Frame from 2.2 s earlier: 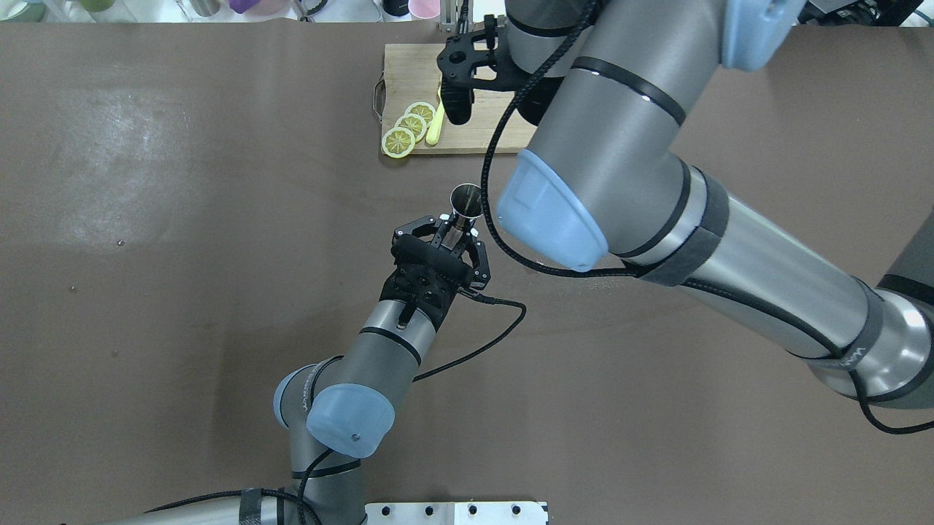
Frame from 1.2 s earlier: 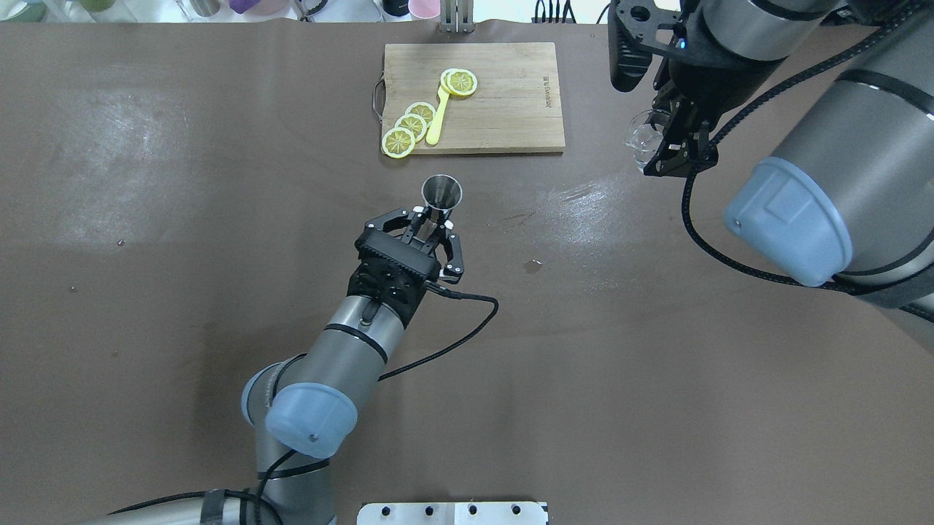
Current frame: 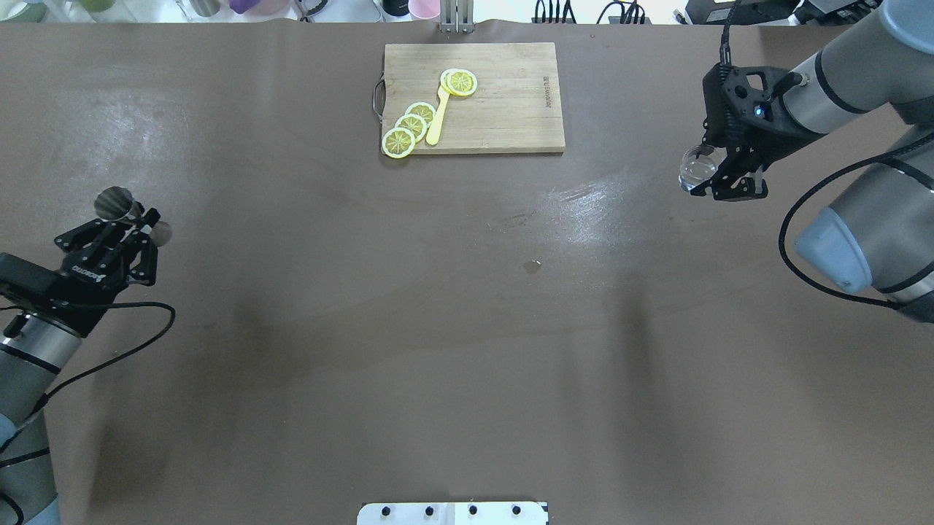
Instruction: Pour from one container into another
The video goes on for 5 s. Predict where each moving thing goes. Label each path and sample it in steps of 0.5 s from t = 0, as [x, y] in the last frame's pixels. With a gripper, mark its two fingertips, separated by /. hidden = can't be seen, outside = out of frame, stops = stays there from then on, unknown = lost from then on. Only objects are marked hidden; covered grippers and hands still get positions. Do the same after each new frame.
steel jigger: [133, 217] [100, 219] [68, 221] [36, 223] [34, 232] [32, 240] [38, 248] [45, 253] stops
small clear glass cup: [699, 169] [697, 178] [695, 187] [693, 195] [687, 197] [680, 199] stops
robot's left gripper: [147, 205]/[159, 210] [83, 208]/[95, 213] [51, 216]/[65, 220] [42, 213]/[55, 214] [42, 225]/[55, 224] [39, 230]/[51, 229] [42, 236]/[55, 234] [51, 242]/[64, 240] [45, 244]/[71, 241] [23, 253]/[79, 245] [9, 274]/[67, 270]
robot's right gripper: [693, 194]/[689, 163] [693, 201]/[688, 173] [692, 211]/[688, 184] [688, 215]/[684, 190] [679, 214]/[675, 189] [676, 214]/[672, 190] [676, 217]/[672, 193] [675, 220]/[671, 197] [677, 226]/[670, 184] [674, 223]/[666, 177] [658, 196]/[655, 149]

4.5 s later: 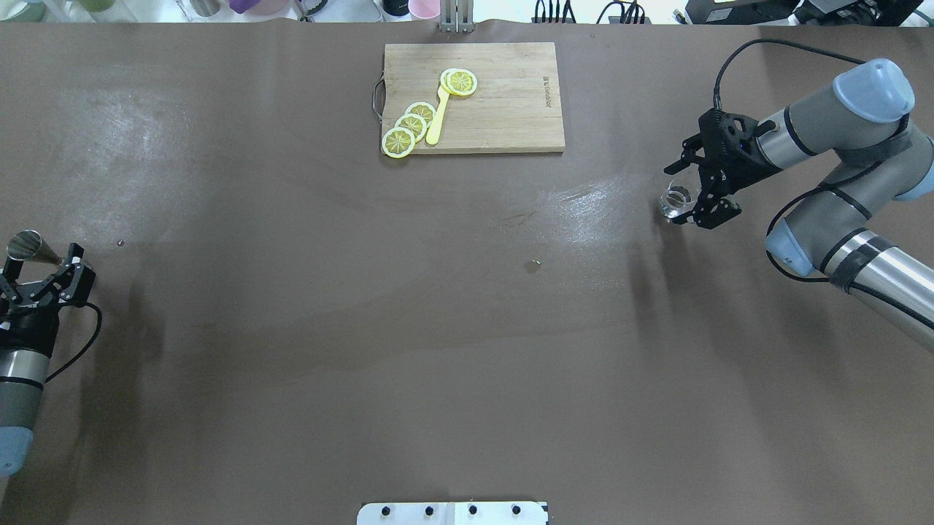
robot's left gripper: [22, 254]/[78, 246] [9, 276]/[67, 273] [13, 304]/[72, 307] [59, 323]/[120, 330] [92, 323]/[158, 333] [105, 305]/[170, 320] [118, 277]/[179, 297] [115, 234]/[170, 255] [69, 206]/[116, 225] outside/[32, 239] outside
robot's right gripper: [673, 222]/[665, 176] [657, 192]/[655, 145] [679, 105]/[698, 58] [776, 59]/[811, 21] [844, 78]/[890, 51] [883, 113]/outside outside outside stops

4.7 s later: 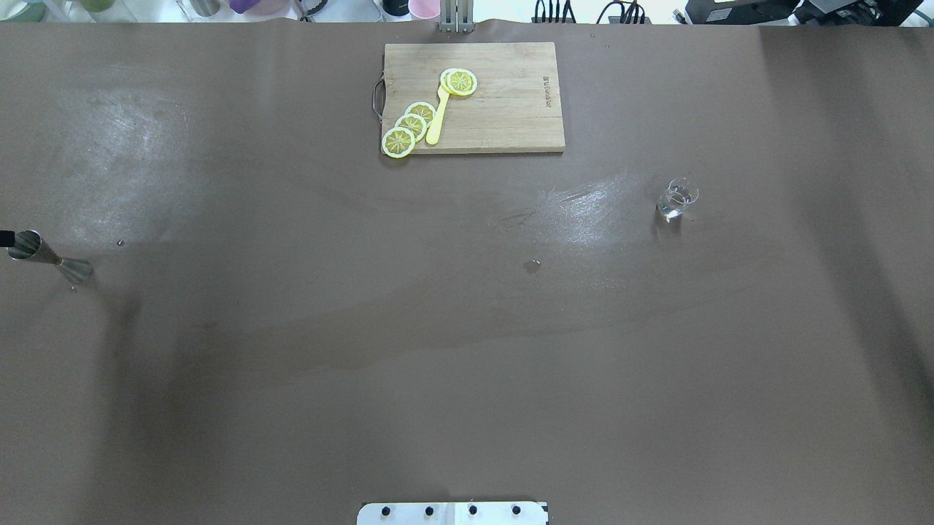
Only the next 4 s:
robot's left gripper: outside/[14, 240] outside outside outside outside outside outside outside outside

